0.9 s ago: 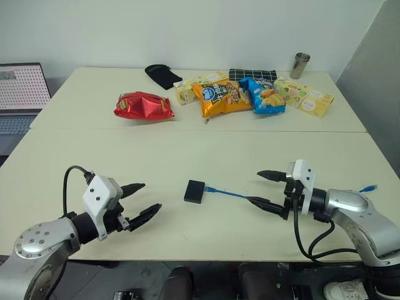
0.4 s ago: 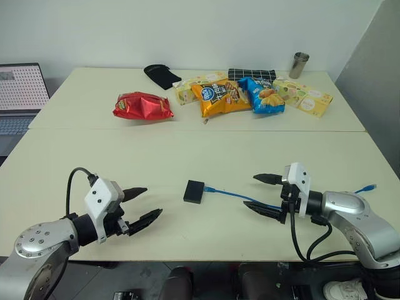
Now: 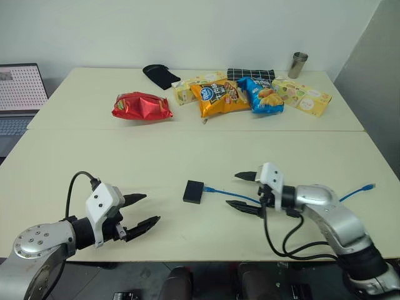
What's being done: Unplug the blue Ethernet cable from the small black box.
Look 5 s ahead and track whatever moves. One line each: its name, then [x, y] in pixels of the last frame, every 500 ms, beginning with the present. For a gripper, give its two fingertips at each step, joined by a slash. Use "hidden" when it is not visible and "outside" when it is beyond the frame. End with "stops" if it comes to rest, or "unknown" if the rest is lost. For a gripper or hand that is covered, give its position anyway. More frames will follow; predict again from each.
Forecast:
small black box: [194, 191] [194, 191] [194, 191] [192, 179] [185, 178] [184, 181] [184, 183] [193, 191] [196, 194] [196, 196] [196, 197]
blue Ethernet cable: [291, 205] [291, 205] [291, 205] [288, 197] [282, 190] [281, 190] [281, 192] [289, 196] [292, 197] stops
left gripper: [147, 195]/[161, 217] [149, 197]/[162, 219] [149, 193]/[161, 215] [153, 177]/[166, 192] [173, 173]/[178, 185] [181, 176]/[183, 183] [183, 179]/[184, 185] [192, 186]/[193, 194] [195, 189]/[195, 197] [195, 190]/[195, 199] [195, 192]/[195, 200]
right gripper: [234, 175]/[226, 201] [215, 180]/[208, 202] [211, 186]/[209, 194] [208, 173]/[208, 178] [202, 167]/[202, 173] [201, 167]/[202, 174] [205, 167]/[207, 180] [219, 170]/[219, 190] [211, 180]/[209, 197] [209, 186]/[208, 196] [209, 190]/[208, 195]

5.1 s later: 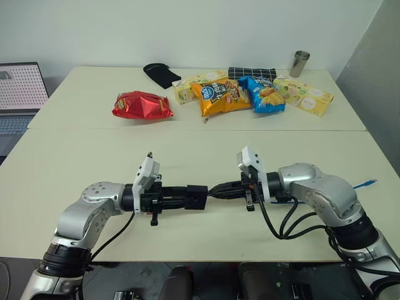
small black box: [196, 197] [198, 199] [199, 197] [200, 194] [200, 195] [200, 196] [185, 192] [178, 174] [160, 151] [155, 154] [155, 154]
blue Ethernet cable: [292, 198] [293, 199] [293, 199] [293, 198] [293, 199] [294, 201] [297, 192] stops
left gripper: [195, 192]/[195, 201] [197, 193]/[197, 202] [198, 191]/[198, 200] [199, 189]/[199, 198] [199, 189]/[199, 198] [199, 190]/[199, 199] [184, 187]/[185, 195] [176, 170]/[178, 177] [158, 148]/[163, 153] [148, 156]/[160, 162] [140, 166]/[159, 174]
right gripper: [209, 191]/[208, 194] [211, 186]/[209, 197] [211, 185]/[209, 198] [211, 185]/[209, 197] [212, 187]/[210, 195] [212, 189]/[212, 193] [226, 160]/[226, 162] [237, 151]/[229, 165] [221, 156]/[214, 177] [217, 162]/[211, 183] [219, 166]/[212, 187]

